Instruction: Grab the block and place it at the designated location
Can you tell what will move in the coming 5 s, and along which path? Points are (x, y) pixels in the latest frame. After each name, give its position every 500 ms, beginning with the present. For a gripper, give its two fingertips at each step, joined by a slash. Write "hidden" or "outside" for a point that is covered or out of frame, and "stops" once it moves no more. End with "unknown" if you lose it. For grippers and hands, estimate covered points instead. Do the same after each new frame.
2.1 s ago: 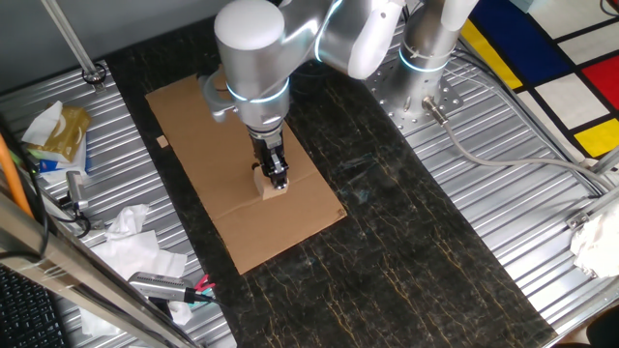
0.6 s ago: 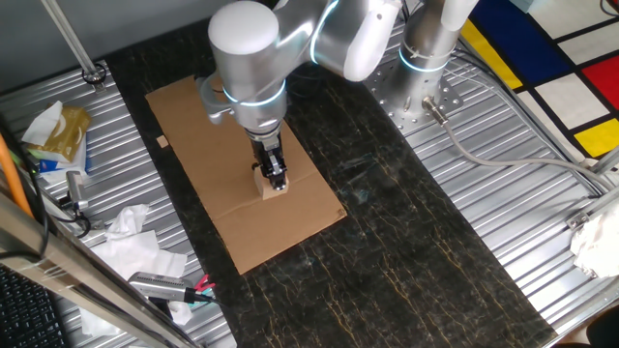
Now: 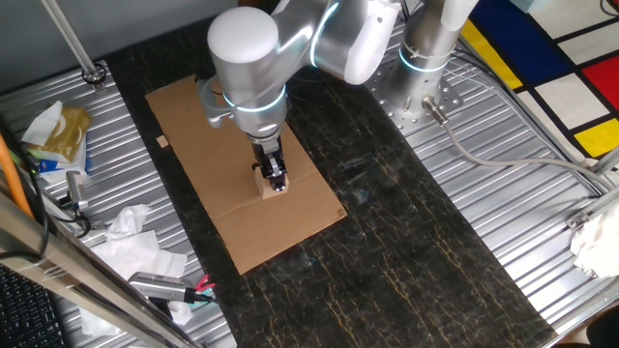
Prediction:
wooden block: (272, 182) (272, 181) (272, 181) (272, 179) (270, 175) (268, 172) (266, 170) (264, 166) (260, 161) (257, 159) (253, 157)
gripper: (276, 187)/(268, 167) (278, 184)/(269, 165) (278, 184)/(268, 165) (279, 183)/(267, 165) (277, 176)/(264, 158) (275, 174)/(262, 157) (274, 171)/(261, 154) (271, 167)/(258, 150) (265, 162)/(252, 146) (261, 159)/(248, 143) (260, 158)/(247, 143)

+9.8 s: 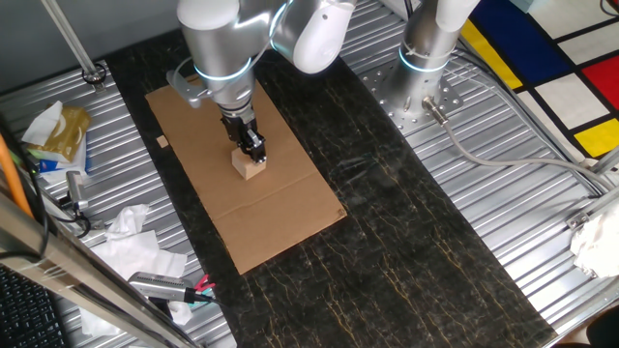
gripper: (256, 163)/(242, 149) (256, 163)/(242, 149) (256, 164)/(242, 150) (256, 165)/(243, 151) (257, 165)/(243, 151) (257, 165)/(243, 151) (257, 165)/(243, 152) (257, 166)/(242, 152) (257, 164)/(241, 149) (258, 159)/(238, 140) (257, 150)/(239, 131)

